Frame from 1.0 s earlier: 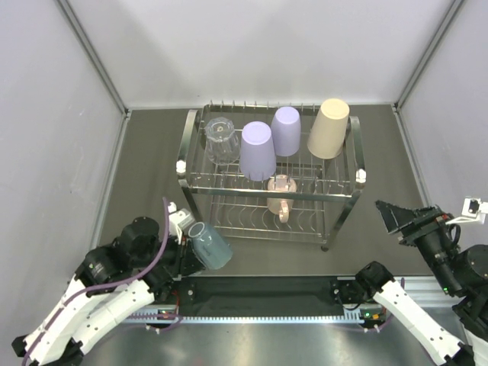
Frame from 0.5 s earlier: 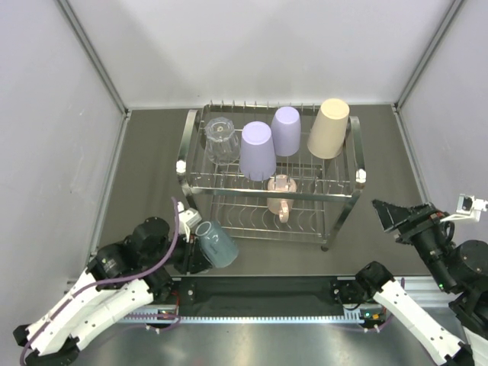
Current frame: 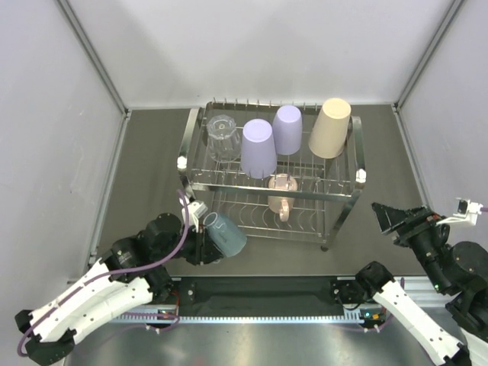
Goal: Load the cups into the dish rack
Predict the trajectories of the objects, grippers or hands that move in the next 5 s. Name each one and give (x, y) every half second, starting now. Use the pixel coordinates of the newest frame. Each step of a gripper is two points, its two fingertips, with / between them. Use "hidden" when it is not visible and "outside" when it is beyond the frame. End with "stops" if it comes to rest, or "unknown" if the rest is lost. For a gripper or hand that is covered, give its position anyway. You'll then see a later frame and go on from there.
teal mug: (225, 235) (235, 232) (244, 230) (248, 222) (253, 215) (255, 210) (254, 205) (253, 200) (252, 196) stops
robot's left gripper: (220, 255)/(223, 255) (233, 273)/(235, 275) (237, 249)/(239, 251) (241, 235)/(245, 236) (250, 226)/(254, 226) (250, 224)/(254, 224) (249, 218)/(253, 218) (247, 218)/(250, 217) (245, 216)/(255, 214) (243, 219)/(254, 217) (248, 232)/(258, 232)
robot's right gripper: (375, 202)/(388, 209) (370, 201)/(386, 207) (372, 202)/(387, 208) (375, 205)/(390, 210) (377, 208)/(391, 213) (382, 210)/(396, 215) (383, 214)/(397, 219) (385, 215)/(399, 220) (384, 216)/(398, 220) (381, 216)/(395, 221) (380, 217)/(394, 221)

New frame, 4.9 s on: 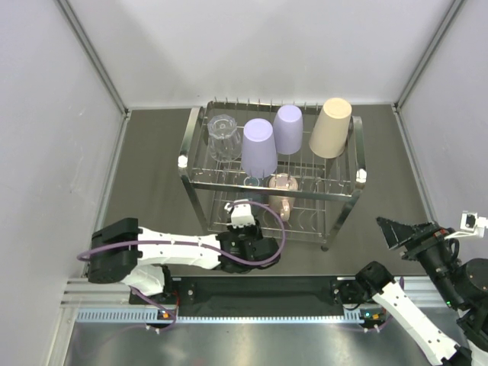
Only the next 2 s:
robot's left gripper: (245, 228)/(256, 227) (252, 256)/(261, 258) (249, 274)/(256, 277) (241, 273)/(244, 276) (242, 277)/(245, 280)
robot's right gripper: (380, 217)/(394, 221) (382, 218)/(395, 222) (380, 220)/(394, 225) (374, 221)/(394, 231) (373, 225)/(393, 237)

